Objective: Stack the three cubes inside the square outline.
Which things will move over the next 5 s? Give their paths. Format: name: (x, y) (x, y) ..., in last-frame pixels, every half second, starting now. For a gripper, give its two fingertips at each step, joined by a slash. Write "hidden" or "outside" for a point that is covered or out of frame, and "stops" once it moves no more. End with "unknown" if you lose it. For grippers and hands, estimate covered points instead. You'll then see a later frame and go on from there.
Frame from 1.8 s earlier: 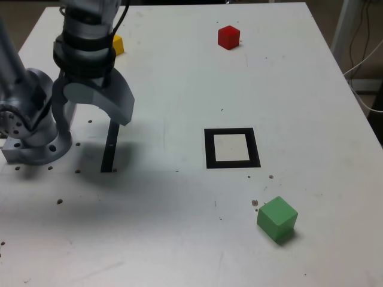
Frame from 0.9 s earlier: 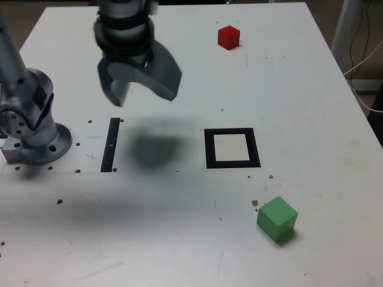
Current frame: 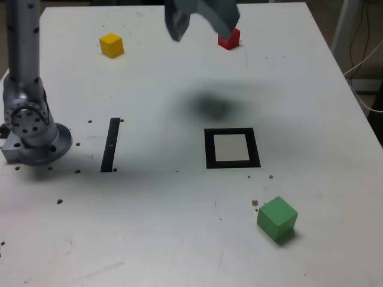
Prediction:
red cube: (229, 38) (229, 38) (229, 38) (229, 38) (229, 38) (228, 38) (227, 37) (228, 24) (226, 18) (226, 46) (222, 91)
gripper: (231, 49)/(184, 34) (242, 23)/(199, 10) (242, 30)/(204, 17) (251, 43)/(215, 32) (249, 49)/(216, 40) (244, 51)/(218, 44) (238, 46)/(221, 42) (238, 38)/(223, 35) (236, 24)/(219, 20) (244, 47)/(224, 44) (225, 110)/(204, 104)

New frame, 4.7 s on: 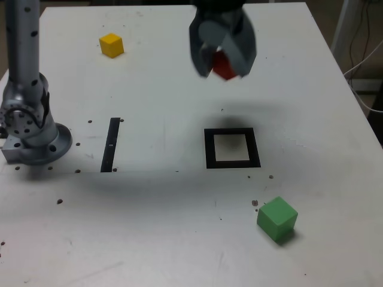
red cube: (227, 63) (218, 110) (220, 128) (223, 141) (229, 143) stops
gripper: (239, 74)/(219, 70) (228, 124)/(207, 118) (231, 143)/(211, 137) (237, 156)/(212, 148) (258, 160)/(214, 147) (251, 134)/(201, 120) (212, 75)/(165, 66) (173, 32)/(129, 31) (140, 23)/(98, 26) (128, 32)/(91, 35) (128, 47)/(93, 46)

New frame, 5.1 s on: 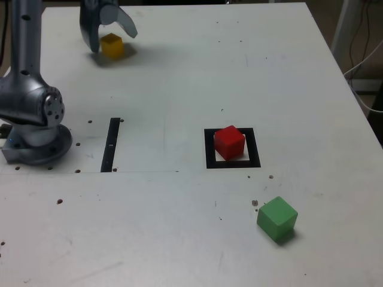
yellow cube: (111, 45) (116, 45) (117, 46) (117, 46) (116, 47) (116, 47) (136, 42) (165, 48) (186, 69) (207, 91) (227, 112)
gripper: (129, 49)/(95, 47) (138, 53)/(108, 52) (144, 50)/(108, 50) (133, 49)/(110, 50) (120, 54)/(108, 54) (112, 53)/(109, 53) (130, 48)/(127, 47) (163, 55)/(159, 54) (188, 80)/(184, 79) (208, 101)/(204, 99) (225, 123)/(216, 119)

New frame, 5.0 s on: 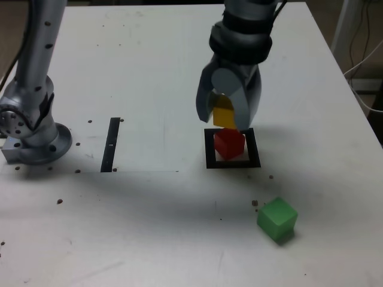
yellow cube: (227, 112) (226, 113) (228, 118) (230, 122) stops
gripper: (225, 123)/(216, 119) (225, 125)/(214, 120) (236, 133)/(217, 125) (245, 142)/(218, 129) (260, 150)/(211, 126) (261, 143)/(209, 119) (272, 161)/(212, 136) (311, 201)/(246, 175) (298, 218)/(242, 192) (308, 234)/(255, 208) (289, 235)/(262, 221)

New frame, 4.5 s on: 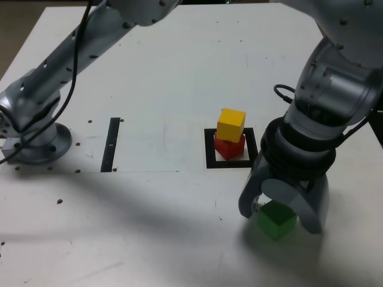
green cube: (277, 219) (280, 222) (277, 216) (252, 172) (228, 129) (225, 117) (228, 113) (231, 109) (231, 109) (234, 111) (235, 111)
gripper: (308, 234)/(255, 208) (289, 235)/(262, 221) (288, 234)/(267, 224) (283, 216)/(262, 204) (240, 144)/(221, 135) (214, 116)/(197, 108) (227, 116)/(210, 109) (241, 120)/(222, 113) (263, 127)/(217, 111) (268, 126)/(214, 107) (257, 111)/(202, 93)

